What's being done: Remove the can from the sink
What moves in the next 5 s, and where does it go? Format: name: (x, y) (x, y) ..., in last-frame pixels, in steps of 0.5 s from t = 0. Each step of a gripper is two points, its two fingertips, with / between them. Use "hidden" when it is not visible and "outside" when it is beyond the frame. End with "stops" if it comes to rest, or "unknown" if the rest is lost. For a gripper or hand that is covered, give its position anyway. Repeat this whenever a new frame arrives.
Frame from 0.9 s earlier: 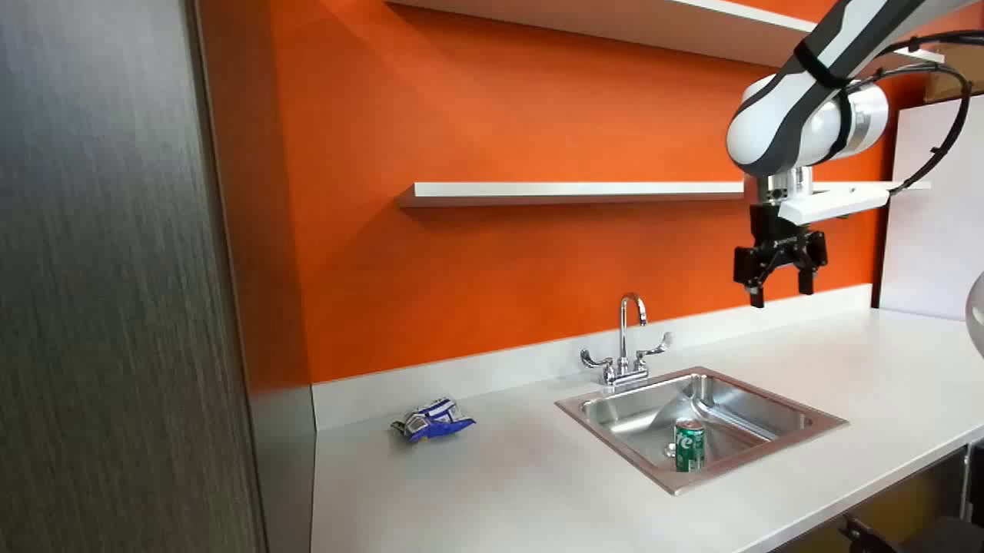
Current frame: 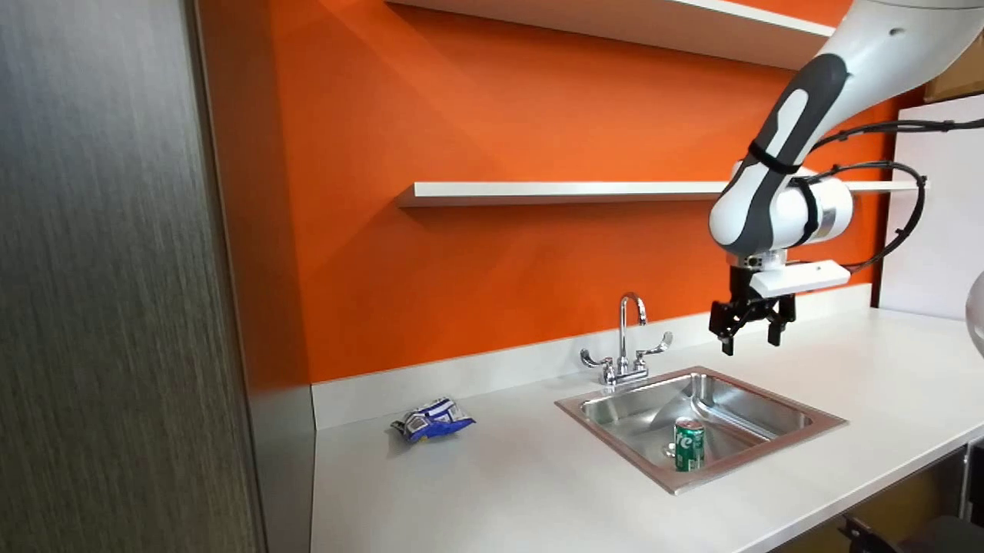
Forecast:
gripper: (771, 345)/(730, 355) (753, 382)/(711, 388) (741, 404)/(700, 410) (730, 414)/(691, 421) (718, 419)/(681, 427) (708, 421)/(671, 429) (703, 426)/(667, 434) stops

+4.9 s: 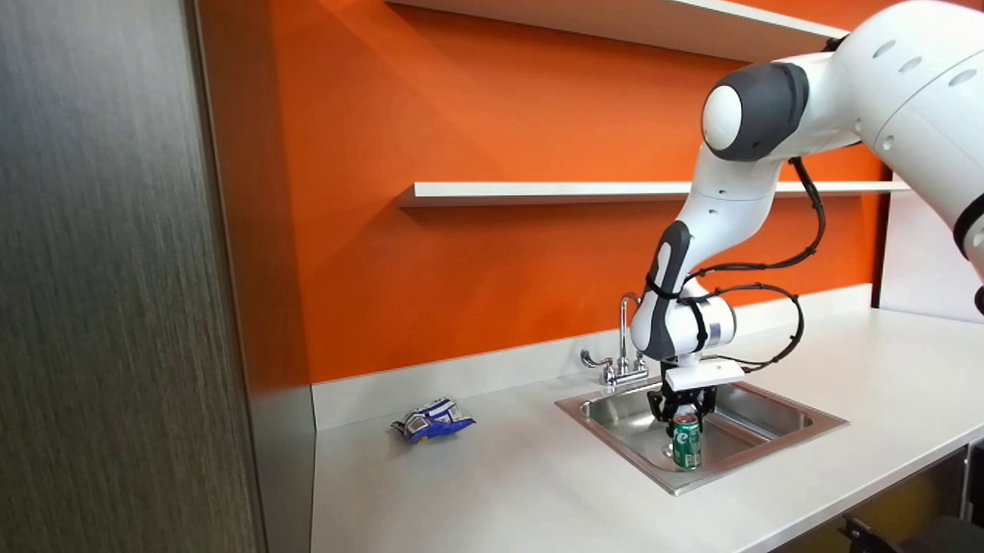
green soda can: (686, 441) (686, 428) (685, 408) (669, 403) (645, 409) (628, 425) (615, 445) stops
gripper: (697, 431)/(672, 436) (697, 417)/(671, 422) (697, 396)/(672, 404) (680, 379)/(657, 390) (649, 389)/(630, 403) (626, 406)/(608, 423) (619, 426)/(602, 443) (620, 425)/(598, 447) (620, 409)/(592, 434) (634, 384)/(601, 404) (679, 375)/(637, 391)

